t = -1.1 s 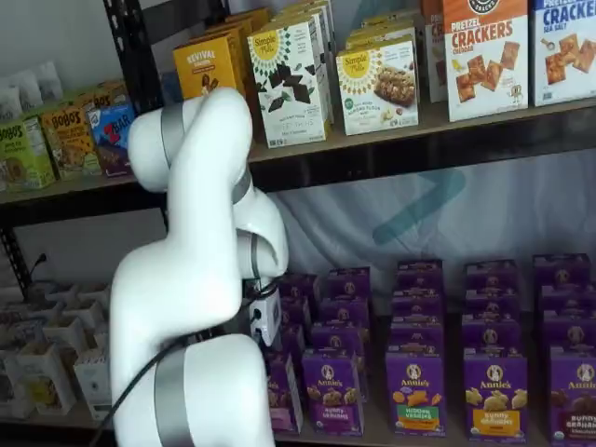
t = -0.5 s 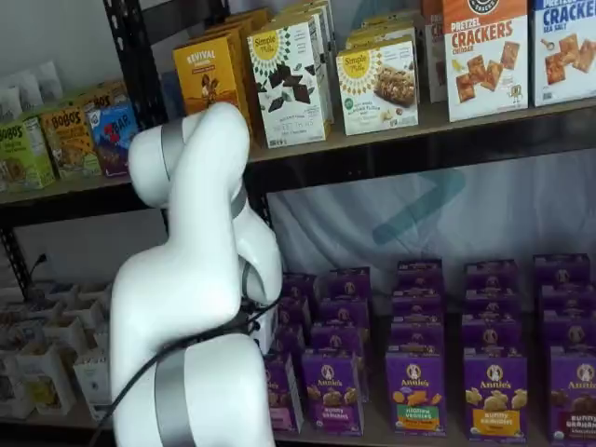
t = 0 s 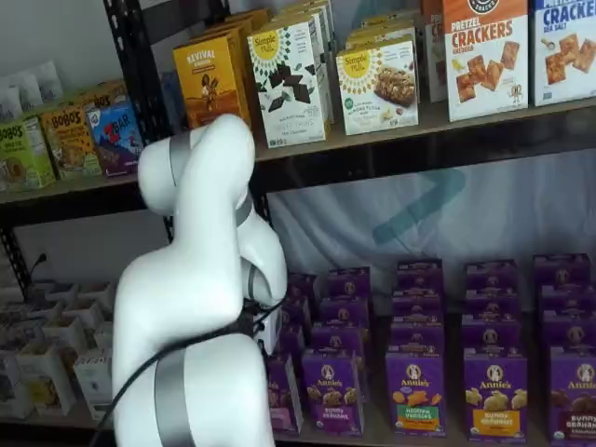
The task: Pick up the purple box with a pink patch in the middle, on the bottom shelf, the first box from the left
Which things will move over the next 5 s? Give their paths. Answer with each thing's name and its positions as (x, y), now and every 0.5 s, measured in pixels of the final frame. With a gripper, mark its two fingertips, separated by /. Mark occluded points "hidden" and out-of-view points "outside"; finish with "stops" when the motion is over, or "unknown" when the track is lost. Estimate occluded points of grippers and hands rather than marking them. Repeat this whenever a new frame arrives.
gripper: (265, 376)/(275, 348) (268, 377)/(278, 349) (271, 384)/(281, 357) (270, 388)/(280, 361) (270, 387)/(279, 364) (271, 387)/(278, 367) (271, 386)/(277, 367) (271, 384)/(276, 369) (271, 383)/(276, 371) stops

